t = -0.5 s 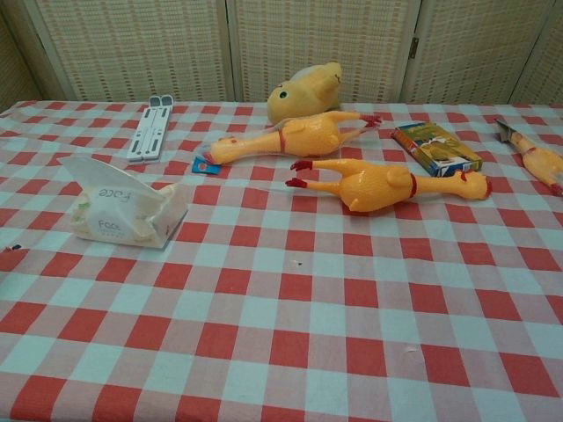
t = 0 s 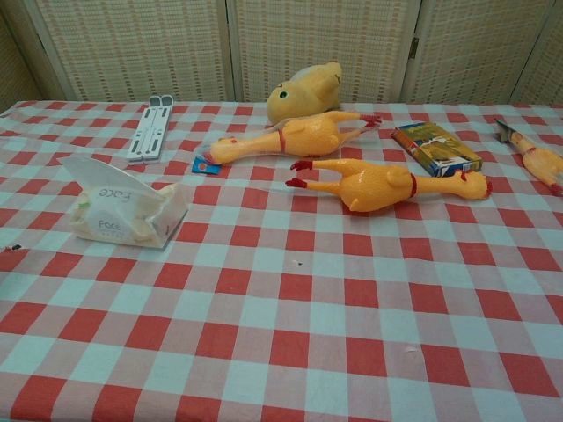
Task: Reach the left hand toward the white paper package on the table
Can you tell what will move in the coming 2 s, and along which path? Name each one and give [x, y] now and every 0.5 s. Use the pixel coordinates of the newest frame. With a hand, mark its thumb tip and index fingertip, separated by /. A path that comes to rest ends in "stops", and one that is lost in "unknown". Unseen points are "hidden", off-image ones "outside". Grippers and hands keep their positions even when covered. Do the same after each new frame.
white tissue sheet: [107, 178] [112, 178] [119, 182] [109, 174] [90, 164]
left robot hand: outside [51, 197]/[84, 154] [86, 191]/[104, 162] [81, 165]/[103, 144] [41, 117]/[53, 119]

